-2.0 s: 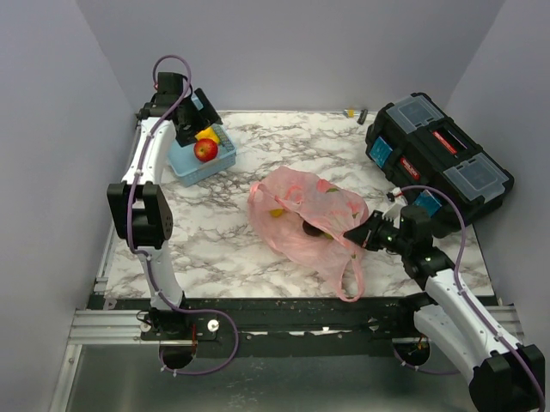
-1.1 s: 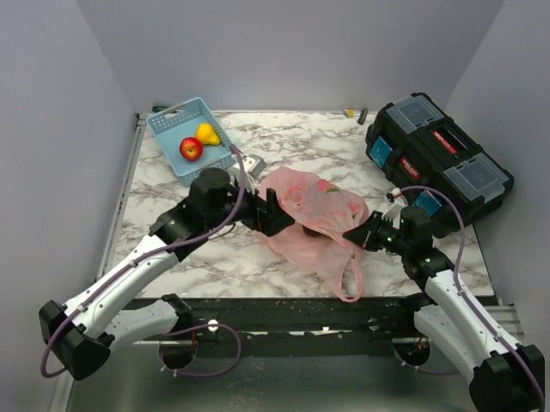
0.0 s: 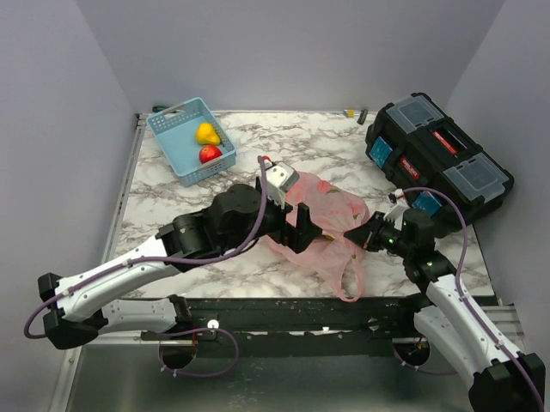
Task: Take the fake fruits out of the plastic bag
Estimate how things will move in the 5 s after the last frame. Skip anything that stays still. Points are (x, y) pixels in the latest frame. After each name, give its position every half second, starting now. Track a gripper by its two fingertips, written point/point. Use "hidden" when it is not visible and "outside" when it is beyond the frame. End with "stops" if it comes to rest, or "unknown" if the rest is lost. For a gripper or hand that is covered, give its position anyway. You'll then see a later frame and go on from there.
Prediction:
dark purple mangosteen: hidden hidden hidden hidden hidden hidden (317, 228) (292, 160) hidden hidden hidden
robot's left gripper: (293, 208)/(321, 228) (323, 241)/(339, 256) (320, 245)/(332, 252) (301, 231)/(315, 235) (303, 222)/(324, 228) (304, 226)/(321, 231) (309, 222)/(325, 229) (282, 157)/(300, 164) (187, 159)/(203, 148) (180, 146)/(196, 137) (178, 168)/(193, 161)

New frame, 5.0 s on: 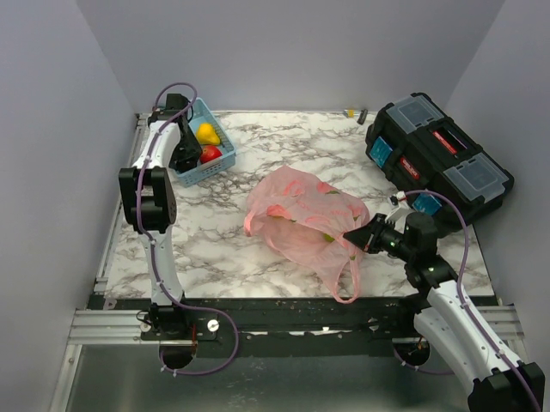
robot's left gripper: (177, 168)/(193, 161) (177, 174)/(197, 165) (181, 170)/(204, 158) (234, 157)/(258, 149) (319, 229)/(337, 248) (327, 244)/(343, 256) (307, 236)/(318, 239) (324, 227)/(336, 229) (325, 227)/(347, 231) (331, 231)/(352, 235) (314, 228)/(334, 235)

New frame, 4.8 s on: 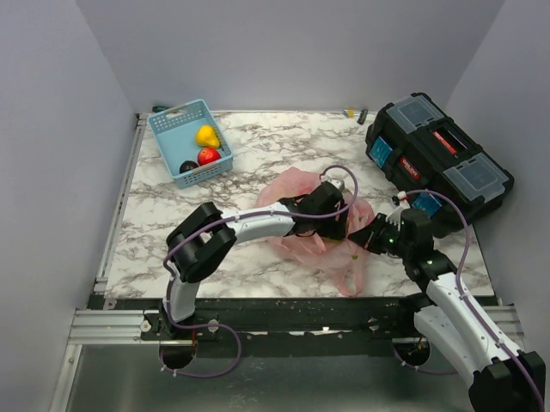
green apple: (333, 232) (340, 228) (327, 206) (261, 162) (191, 145) (181, 150) (180, 156) (182, 155) (179, 143) (172, 138) (169, 137)
robot's left gripper: (322, 229)/(342, 235) (313, 222)/(334, 230) (340, 231)/(351, 245) (224, 158)/(244, 151) (184, 150)/(198, 133) (171, 156)/(187, 143) (171, 162)/(187, 150) (173, 163)/(191, 149) (173, 163)/(191, 147) (234, 146)/(256, 135) (308, 221)/(327, 240)

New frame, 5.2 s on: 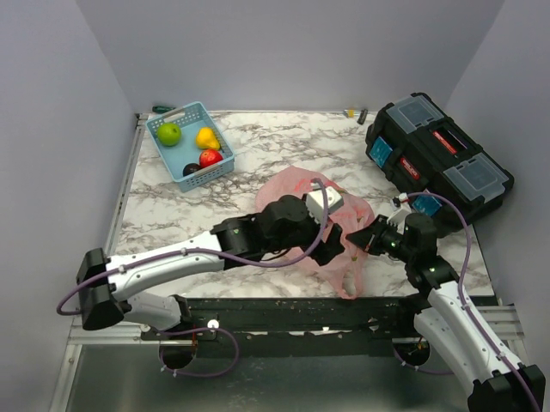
pink plastic bag: (315, 223) (315, 223) (315, 223) (313, 226) (311, 230) stops
robot's left gripper: (326, 228)/(344, 248) (319, 239)/(335, 252) (293, 227)/(312, 234) (277, 215)/(300, 221) (275, 218)/(298, 225) (276, 210)/(299, 216) (275, 207)/(294, 212) (288, 211)/(292, 212) (296, 234)/(302, 236) (307, 222)/(317, 225) (306, 219)/(313, 221)
robot's right gripper: (347, 236)/(347, 236) (347, 236)/(347, 236) (347, 236)/(347, 236) (347, 236)/(347, 236) (337, 245)/(337, 245) (336, 249)/(336, 249) (335, 249)/(335, 249) (332, 252)/(332, 252) (329, 251)/(329, 251) stops

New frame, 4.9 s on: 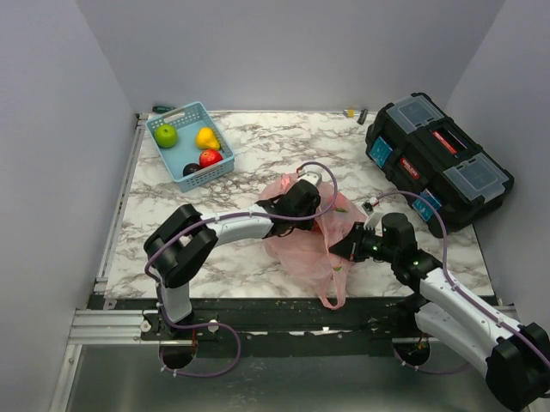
bunch of red grapes: (313, 224) (313, 224) (313, 224) (313, 224) (311, 225) (304, 219) (277, 179) (228, 160) (184, 151) (181, 149) (186, 159)
robot's left gripper: (306, 218)/(313, 220) (304, 224)/(313, 226) (308, 223)/(316, 225) (311, 225)/(312, 226) (309, 217)/(311, 218) (300, 217)/(302, 217) (289, 176)/(290, 177) (191, 139)/(193, 139) (171, 139)/(171, 138) (171, 149)/(172, 148) (172, 153)/(182, 138)

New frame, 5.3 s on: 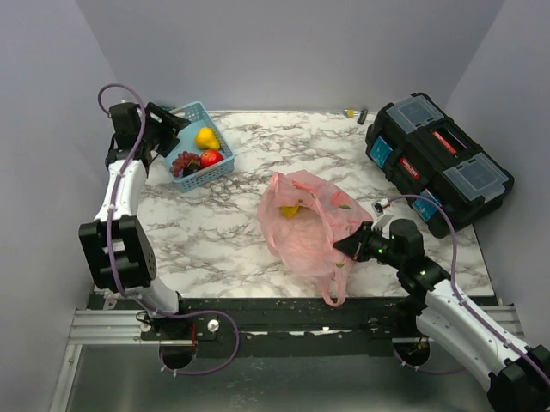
pink plastic bag: (313, 229) (313, 229) (303, 219) (300, 217) (305, 232) (305, 237) (307, 232) stops
red strawberry: hidden hidden hidden hidden (288, 229) (290, 229) hidden hidden hidden hidden (302, 226)
small dark fruit: hidden hidden hidden hidden (308, 239) hidden hidden hidden (318, 233) stops
robot's left gripper: (180, 138)/(189, 121) (280, 194)/(298, 191) (286, 206)/(306, 217) (270, 206)/(290, 221) (288, 237)/(306, 250) (294, 240)/(309, 251) (290, 237)/(307, 246) (290, 223)/(312, 233) (285, 221)/(306, 230) (291, 216)/(312, 225) (296, 216)/(313, 224)
robot's right gripper: (335, 244)/(335, 244) (335, 243)/(335, 243) (330, 239)/(330, 239) (301, 236)/(301, 236) (316, 265)/(316, 265) (321, 259)/(321, 259) (328, 247)/(328, 247) stops

